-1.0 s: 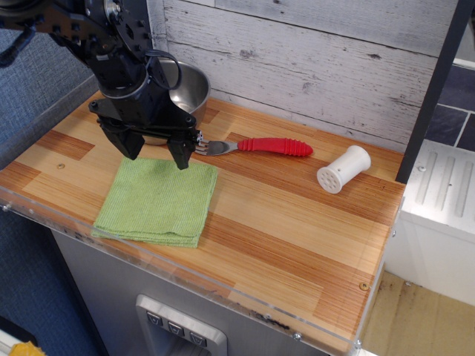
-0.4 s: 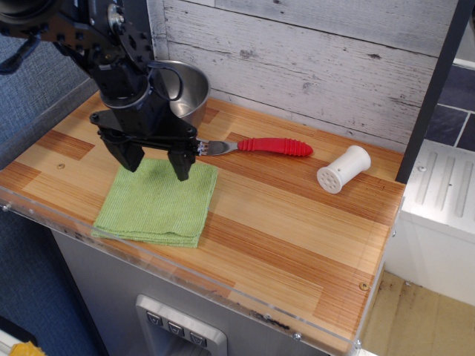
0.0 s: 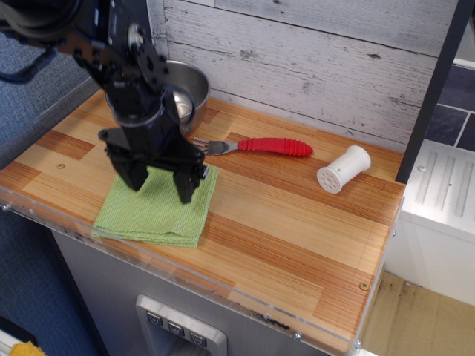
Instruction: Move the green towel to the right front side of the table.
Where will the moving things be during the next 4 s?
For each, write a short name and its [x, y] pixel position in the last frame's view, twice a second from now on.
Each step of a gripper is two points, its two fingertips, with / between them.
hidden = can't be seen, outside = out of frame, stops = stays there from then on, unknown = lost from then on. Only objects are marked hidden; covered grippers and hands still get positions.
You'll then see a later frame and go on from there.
green towel: [157, 202] [157, 202] [165, 200] [205, 209] [265, 227] [280, 240] [284, 243] [283, 253] [284, 254]
black robot gripper: [137, 190]/[186, 202] [130, 204]/[178, 217] [136, 204]/[184, 219] [175, 212]/[223, 231] [234, 225]/[282, 252] [248, 235]/[294, 267] [251, 238]/[297, 271] [252, 243]/[300, 277] [254, 228]/[303, 263]

